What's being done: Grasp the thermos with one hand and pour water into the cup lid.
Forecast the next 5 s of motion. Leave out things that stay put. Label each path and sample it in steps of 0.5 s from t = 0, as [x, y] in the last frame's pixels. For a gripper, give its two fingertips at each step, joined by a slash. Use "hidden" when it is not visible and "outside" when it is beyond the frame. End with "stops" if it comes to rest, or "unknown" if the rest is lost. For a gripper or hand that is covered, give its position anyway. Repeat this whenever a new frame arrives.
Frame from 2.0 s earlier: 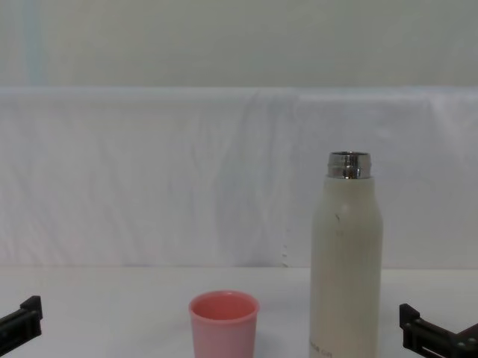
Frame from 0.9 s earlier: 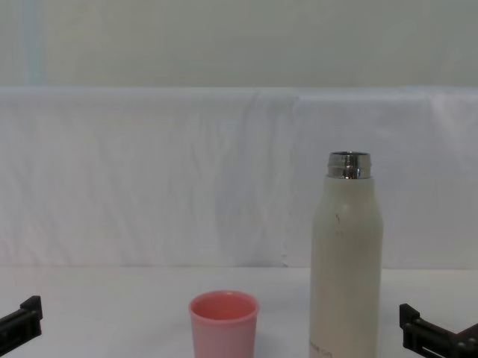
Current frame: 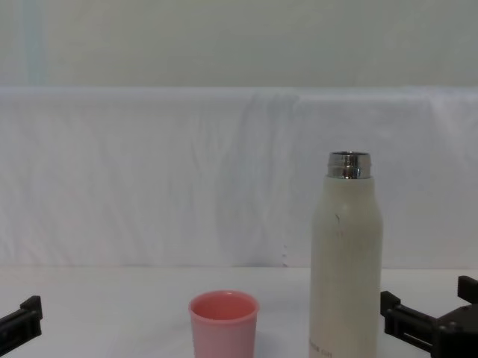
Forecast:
robot's right gripper: [383, 292]/[457, 281] [355, 290]/[424, 278] [336, 288]/[403, 276] [327, 275]/[391, 262] [319, 268]/[382, 256] [318, 261]/[381, 251] [312, 260]/[374, 250] [309, 258]/[371, 247] stops

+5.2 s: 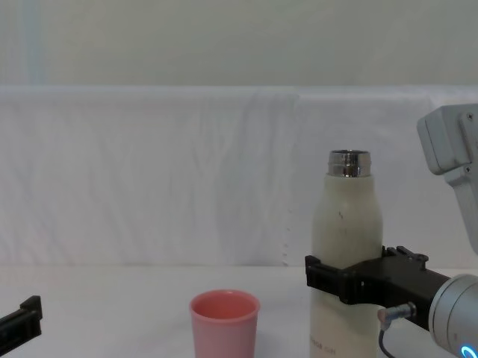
cream thermos with steel neck: [347, 269] [356, 251] [371, 227] [379, 228] [366, 235] [351, 244] [343, 254] [339, 265] [338, 270] stops
robot's right gripper: [310, 258]/[368, 248] [317, 241]/[376, 229] [332, 224]/[391, 202] [339, 236]/[392, 197] [327, 251]/[371, 200] [317, 261]/[353, 204] [314, 277]/[343, 216] [315, 289]/[338, 224] [316, 297]/[333, 231] [316, 299]/[327, 232] [320, 299]/[328, 232]

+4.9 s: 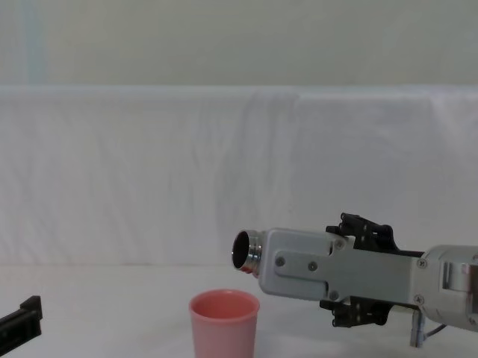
robot's right gripper: [320, 299]/[328, 232] [319, 300]/[326, 233] [321, 301]/[323, 234] [323, 299]/[323, 232] [323, 297]/[323, 230] [323, 298]/[321, 231] [323, 299]/[319, 231] [325, 296]/[319, 229] [326, 295]/[320, 228] [325, 294]/[318, 227] [323, 296]/[315, 229]

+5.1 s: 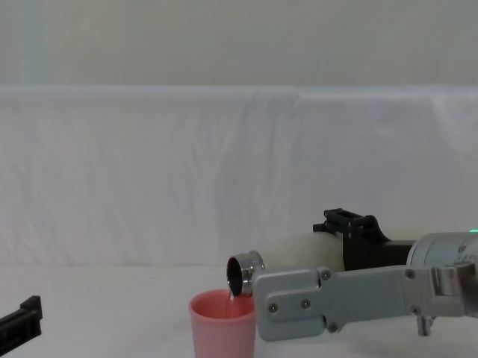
cream thermos with steel neck: [331, 267] [331, 266] [331, 265] [335, 266] [344, 251] [353, 245] [361, 242] [363, 245] [354, 255] [346, 261] [341, 266]
robot's right gripper: [323, 296]/[316, 229] [324, 295]/[316, 228] [324, 295]/[316, 228] [323, 295]/[321, 228] [323, 275]/[342, 210] [338, 254]/[374, 197] [341, 231]/[393, 195] [323, 245]/[378, 222] [316, 246]/[372, 234] [306, 250]/[361, 239] [302, 256]/[357, 245]

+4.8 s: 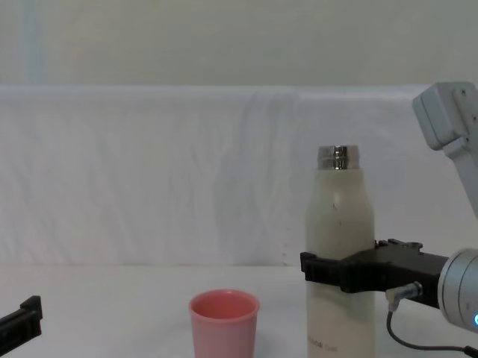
cream thermos with steel neck: [341, 265] [341, 267] [337, 270] [334, 274] [334, 275] [336, 275] [337, 275] [339, 277] stops
robot's right gripper: [303, 254]/[358, 243] [303, 257]/[358, 247] [299, 260]/[353, 248] [297, 265]/[350, 251] [296, 265]/[350, 252] [296, 264]/[352, 250] [296, 265]/[352, 251] [311, 264]/[367, 252] [319, 264]/[376, 253] [327, 269]/[386, 257] [293, 314]/[355, 295]

